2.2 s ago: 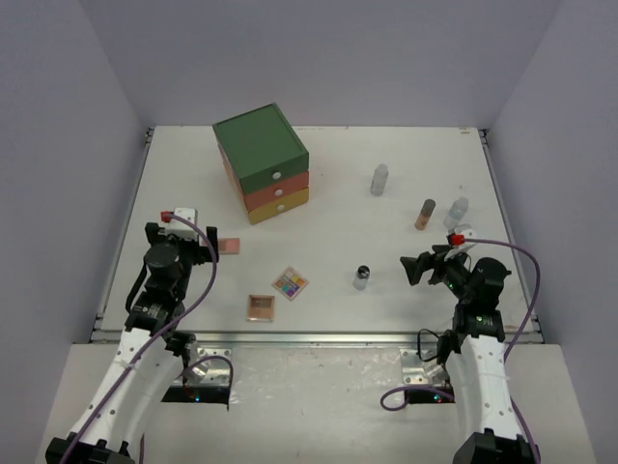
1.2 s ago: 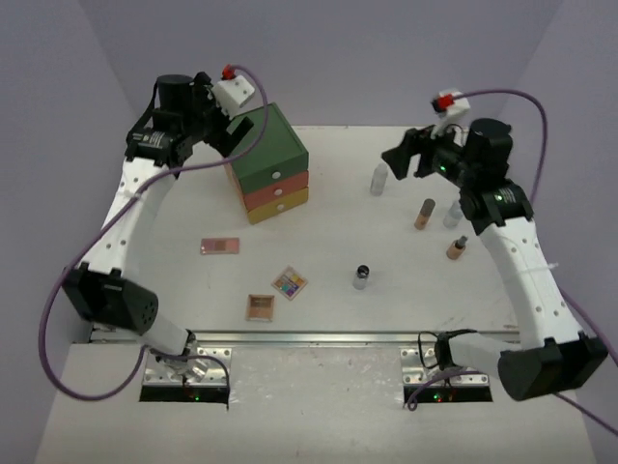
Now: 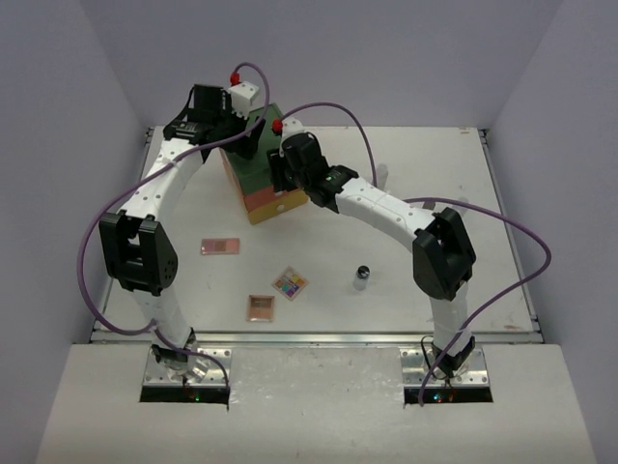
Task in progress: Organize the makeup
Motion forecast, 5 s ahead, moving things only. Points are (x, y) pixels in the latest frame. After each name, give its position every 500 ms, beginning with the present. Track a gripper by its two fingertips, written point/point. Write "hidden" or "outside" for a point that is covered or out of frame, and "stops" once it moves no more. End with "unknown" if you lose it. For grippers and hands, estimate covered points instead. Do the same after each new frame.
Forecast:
green drawer: (265, 158) (264, 157) (264, 158) (271, 172) (279, 187) (282, 191) stops
robot's left gripper: (231, 133)/(257, 148) (232, 132)/(257, 147) (232, 132)/(257, 147) (232, 132)/(257, 147) (232, 132)/(257, 147) (230, 127)/(258, 144) (169, 115)/(197, 149) (210, 222)/(218, 251) (225, 224)/(226, 254) (223, 227)/(223, 256) (223, 242)/(223, 260)
robot's right gripper: (271, 177)/(285, 172) (271, 173)/(281, 170) (272, 172)/(276, 171) (281, 189)/(284, 188) (296, 215)/(302, 211) (289, 227)/(314, 207) (306, 221)/(330, 195) (315, 232)/(337, 206) (320, 231)/(344, 205) (326, 232)/(351, 206) (327, 232)/(353, 207)

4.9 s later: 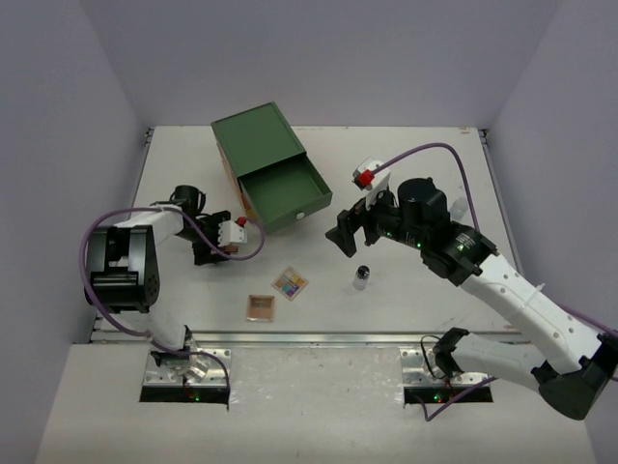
long pink blush palette: (220, 246) (220, 246) hidden (220, 248) (220, 248) (220, 250) (220, 255) (218, 255) (216, 255) (212, 245) (209, 192)
robot's left gripper: (224, 236)/(222, 261) (222, 244)/(222, 255) (218, 258)/(218, 258) (220, 252)/(220, 255) (218, 226)/(220, 255) (222, 238)/(220, 266) (222, 253)/(221, 265) (219, 253)/(219, 265) (213, 255)/(214, 266) (208, 244)/(210, 256) (198, 181)/(202, 195)

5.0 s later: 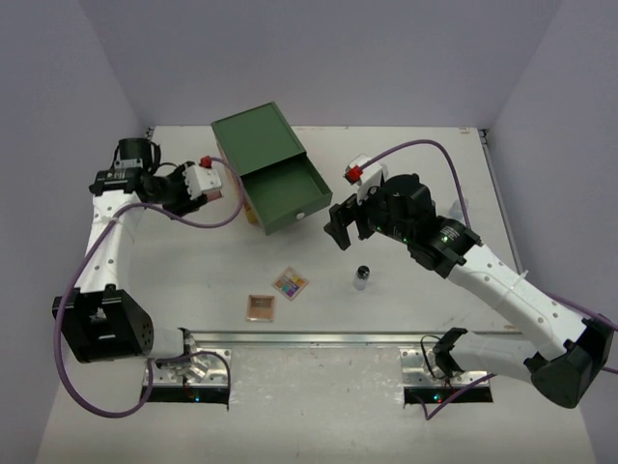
long pink blush palette: (204, 195) (285, 141) (289, 171) (285, 194) stops
robot's left gripper: (198, 190)/(202, 204) (275, 140)/(281, 155) (285, 176)/(292, 188) (279, 177)/(287, 193) (283, 152)/(293, 170) (227, 111)/(245, 127) (206, 126)/(226, 142) (197, 121)/(218, 137) stops
robot's right gripper: (325, 227)/(353, 203) (328, 223)/(356, 201) (332, 222)/(362, 202) (327, 229)/(355, 208) (322, 233)/(350, 213) (308, 249)/(334, 229) (285, 287)/(306, 261) (285, 302)/(304, 277) (282, 297)/(299, 275) (289, 297)/(302, 279) (294, 295)/(303, 272)

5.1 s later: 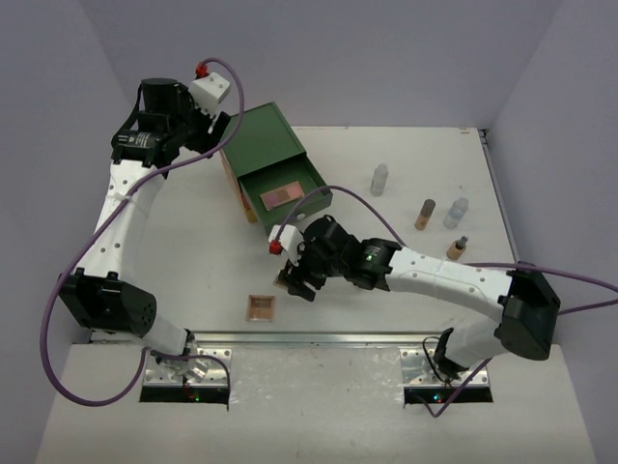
multicolored eyeshadow palette: (289, 279) (261, 187) (283, 185) (293, 201) stops
square brown eyeshadow palette: (261, 307) (261, 307) (261, 307) (261, 307) (261, 307) (261, 307) (265, 307) (271, 307) (271, 304) hidden (305, 181)
robot's left gripper: (196, 119)/(218, 136) (196, 126)/(219, 143) (199, 140)/(222, 158) (222, 159)/(237, 182) (250, 257)/(243, 293) (273, 288)/(260, 321) (270, 297)/(262, 328) (270, 303)/(268, 327) (267, 305)/(264, 326) (319, 226)/(318, 254) (294, 167)/(305, 187)
robot's right gripper: (289, 290)/(297, 266) (269, 170)/(289, 155) (277, 187)/(297, 174) (273, 192)/(300, 175) (289, 180)/(319, 160) (313, 210)/(344, 192) (323, 214)/(355, 197) (324, 216)/(355, 199) (324, 215)/(356, 198) (350, 194)/(387, 186) (353, 195)/(390, 189)

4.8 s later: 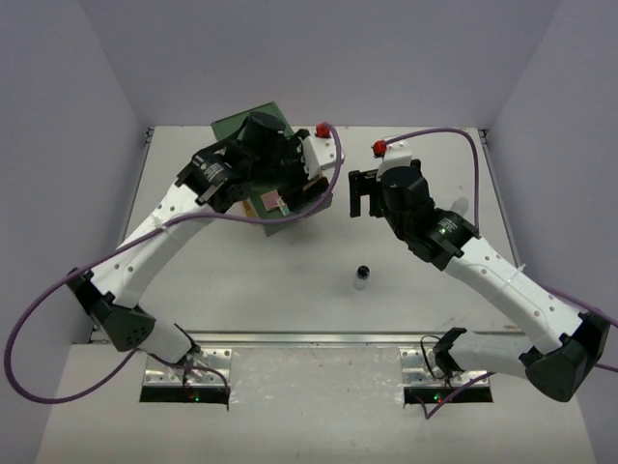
green drawer: (282, 191) (282, 191) (282, 191) (282, 191) (279, 191) (271, 177) (263, 161) (261, 156) stops
long pink blush palette: (282, 195) (282, 195) (282, 196) (282, 197) (279, 197) (271, 184) hidden hidden hidden hidden hidden
multicolored eyeshadow palette: (293, 202) (293, 202) (293, 202) (293, 202) (290, 201) (280, 186) hidden hidden hidden hidden hidden
square brown eyeshadow palette: (312, 181) (296, 181) (288, 184) (284, 183) (282, 182) hidden hidden hidden hidden hidden hidden
robot's left gripper: (314, 170)/(321, 195) (292, 167)/(303, 187) (288, 168)/(303, 193) (283, 123)/(305, 154) (211, 112)/(240, 132) (215, 119)/(243, 138) (217, 120)/(244, 138) stops
robot's right gripper: (353, 192)/(391, 185) (352, 201)/(389, 194) (333, 213)/(366, 202) (321, 218)/(350, 210) (307, 219)/(330, 219) (290, 205)/(311, 207) (276, 178)/(297, 182) (277, 182)/(298, 182) (274, 189)/(291, 181) (268, 193)/(283, 186) (270, 192)/(282, 187)

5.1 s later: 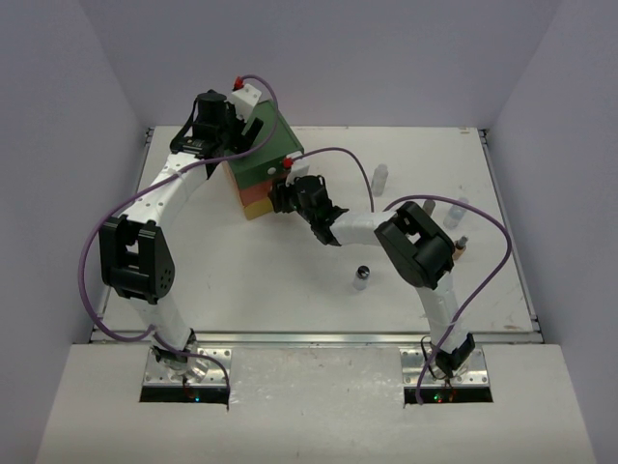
red drawer: (263, 171) (263, 169) (263, 169) (269, 179) (278, 198) stops
clear plastic bottle: (380, 180) (380, 180) (380, 180) (380, 180) (380, 180) (380, 180) (380, 180) (380, 180) (377, 180) (377, 181) (364, 162)
robot's right gripper: (270, 192)/(282, 187) (269, 188)/(281, 183) (271, 184)/(276, 182) (277, 192)/(280, 190) (289, 220)/(292, 217) (294, 215)/(318, 191) (381, 144)/(412, 143) (373, 168)/(400, 167) (370, 171)/(386, 170) (371, 173)/(384, 171) (365, 166)/(375, 165)

